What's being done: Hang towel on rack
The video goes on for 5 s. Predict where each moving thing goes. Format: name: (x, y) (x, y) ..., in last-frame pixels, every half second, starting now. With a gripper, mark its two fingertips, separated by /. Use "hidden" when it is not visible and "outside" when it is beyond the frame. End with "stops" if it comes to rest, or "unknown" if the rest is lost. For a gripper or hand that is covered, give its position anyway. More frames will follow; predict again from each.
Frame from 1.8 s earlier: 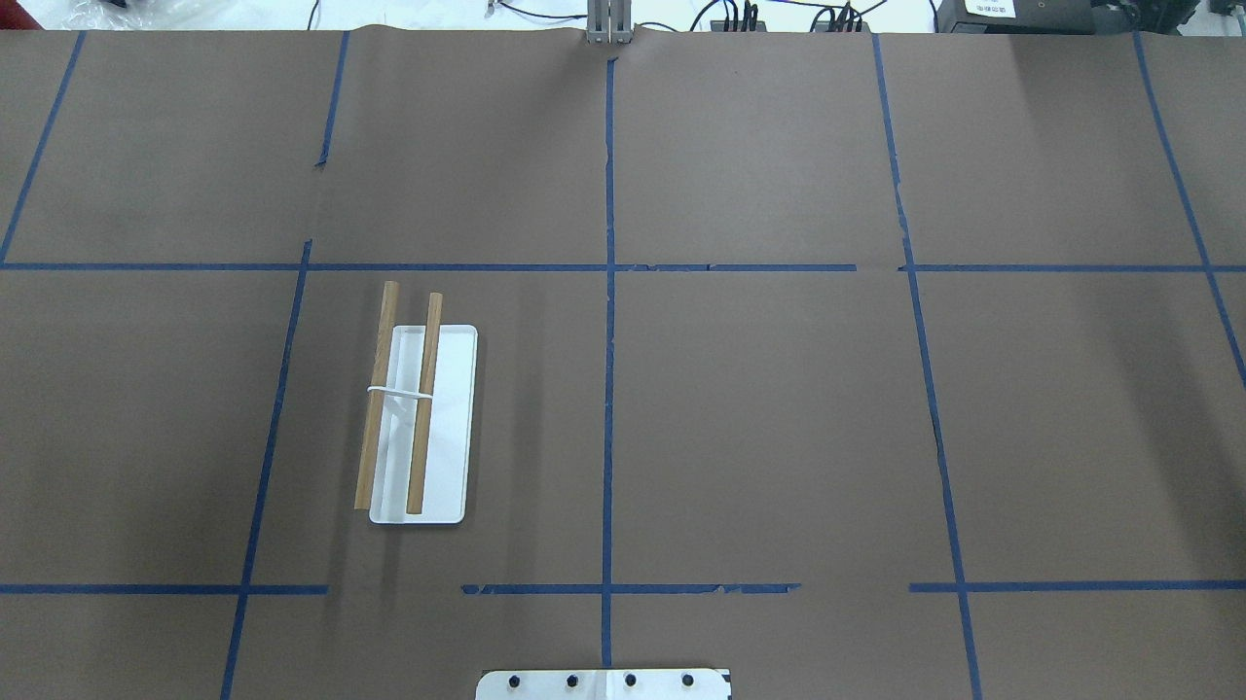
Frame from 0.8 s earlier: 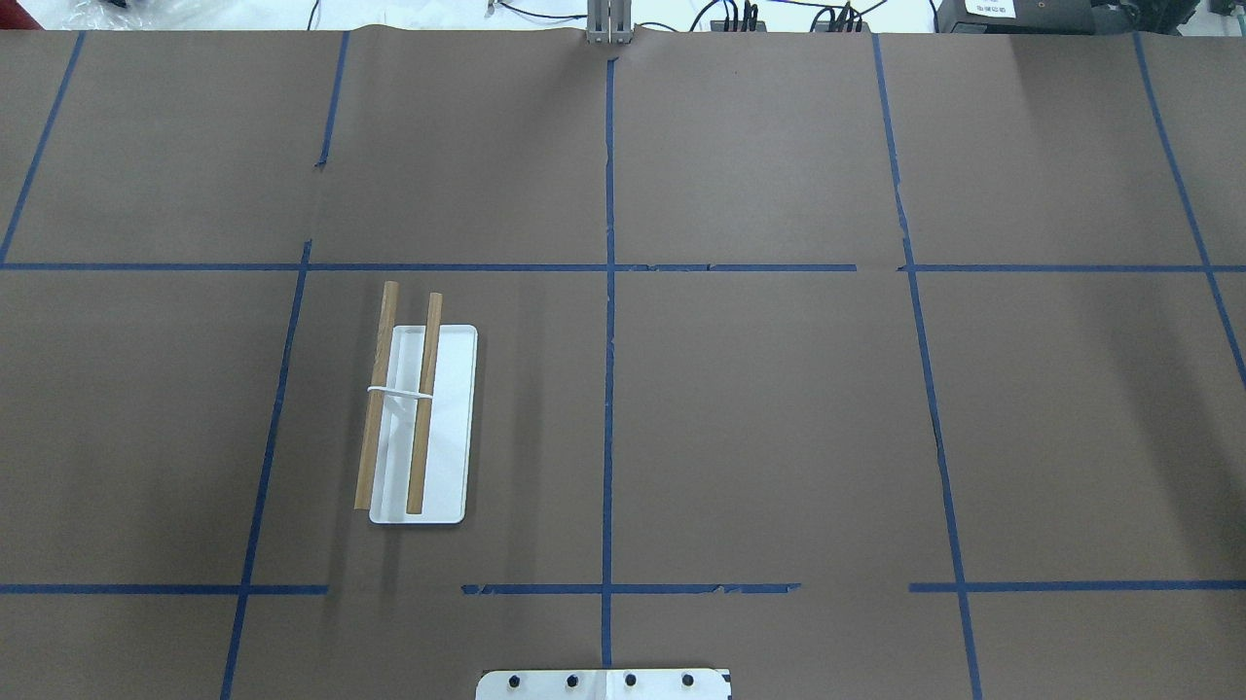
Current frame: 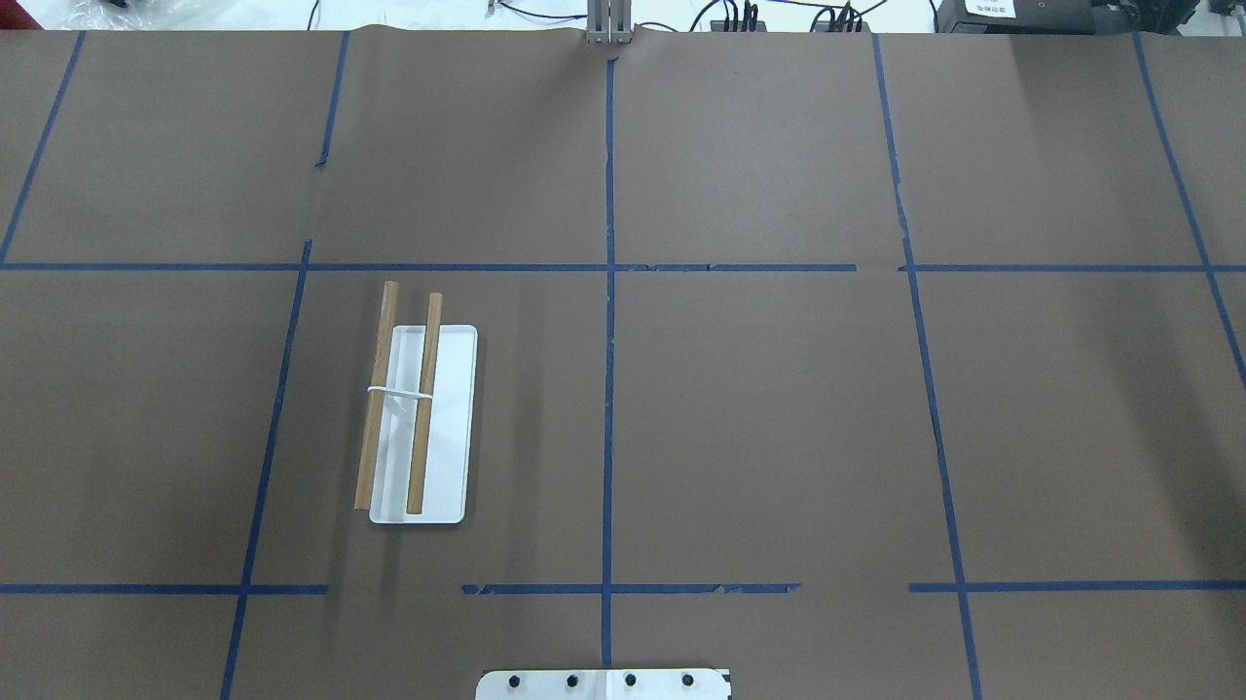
purple towel: hidden hidden hidden hidden hidden hidden hidden (1135, 305) (961, 297) (788, 288) (651, 283)
robot's left gripper: outside outside outside outside outside outside outside outside outside (72, 250)/(135, 234) (304, 274)/(368, 228)
robot's right gripper: outside outside outside outside outside outside outside (1232, 241)/(1235, 241) (931, 186)/(933, 187) (719, 193)/(721, 196) (655, 189)/(657, 192)

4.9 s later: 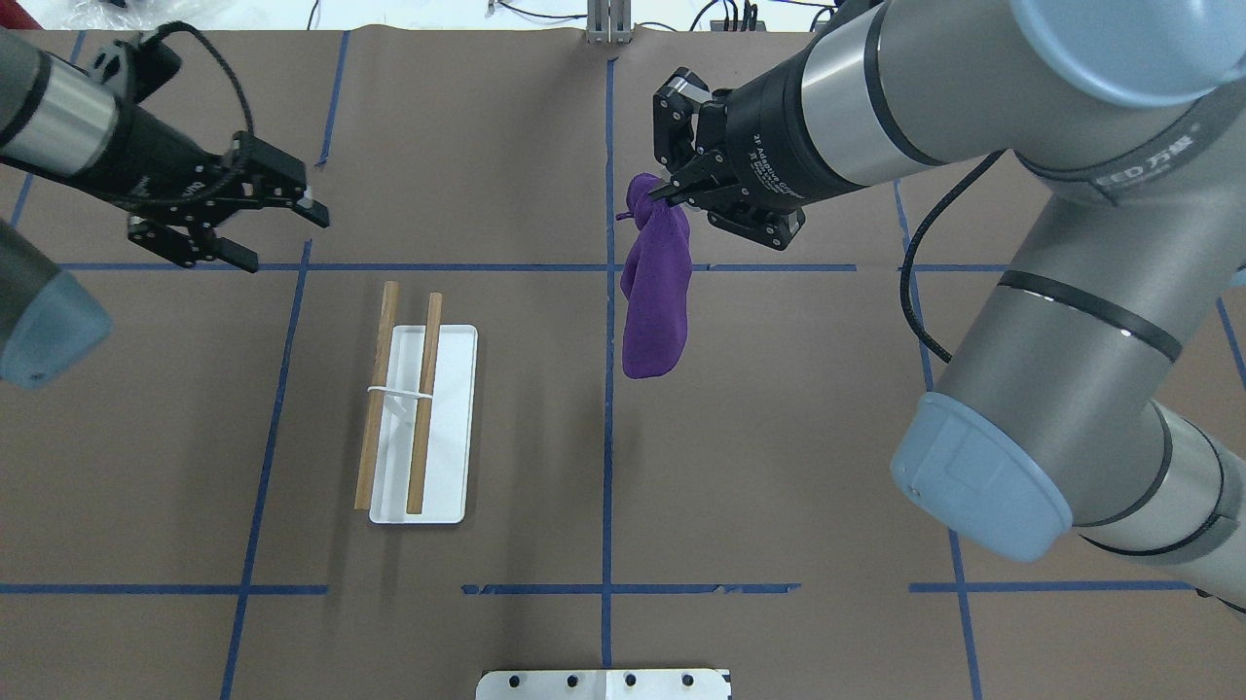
purple towel: (656, 282) (635, 286) (614, 291) (593, 295) (585, 298) (577, 300) (571, 310) (575, 369) (550, 362) (514, 358) (463, 359)
robot's left gripper: (254, 263)/(320, 224) (415, 304)/(477, 245) (496, 318)/(553, 253) (515, 327)/(571, 261) (531, 340)/(587, 275) (552, 340)/(587, 300) (567, 320)/(569, 318) (555, 305)/(557, 303) (543, 282)/(544, 280) (458, 284)/(460, 282) (360, 313)/(361, 311)
robot's right gripper: (662, 193)/(664, 196) (644, 178)/(646, 180) (606, 186)/(609, 189) (579, 177)/(581, 179) (560, 168)/(563, 171) (551, 168)/(553, 171) (567, 181)/(569, 184) (633, 187)/(679, 246) (742, 201)/(812, 277) (820, 208)/(891, 270) (845, 202)/(917, 258)

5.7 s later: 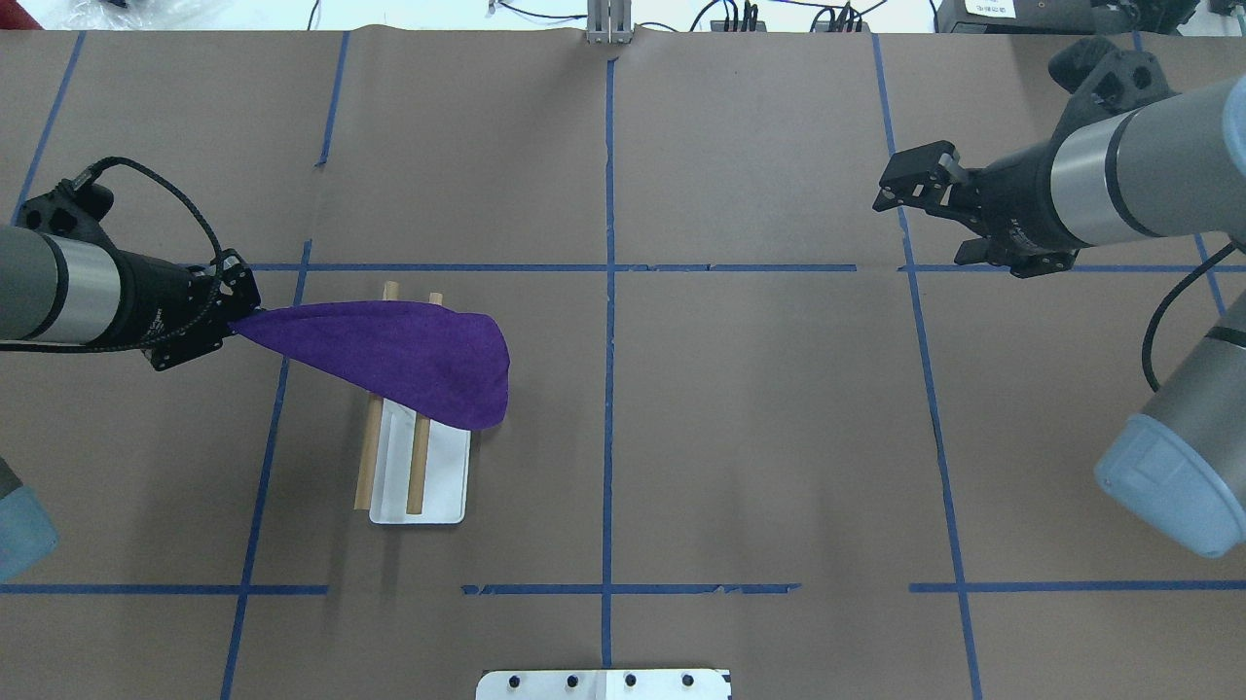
purple towel: (403, 356) (406, 357) (427, 362) stops
robot's left gripper: (266, 322)/(268, 320) (263, 330)/(265, 329) (256, 350)/(271, 336) (213, 364)/(274, 320) (114, 326)/(189, 306) outside outside outside outside outside outside
robot's right gripper: (881, 203)/(955, 251) (887, 205)/(963, 251) (887, 204)/(962, 251) (909, 211)/(985, 254) (1021, 244)/(1107, 262) (1211, 268)/outside outside outside outside stops

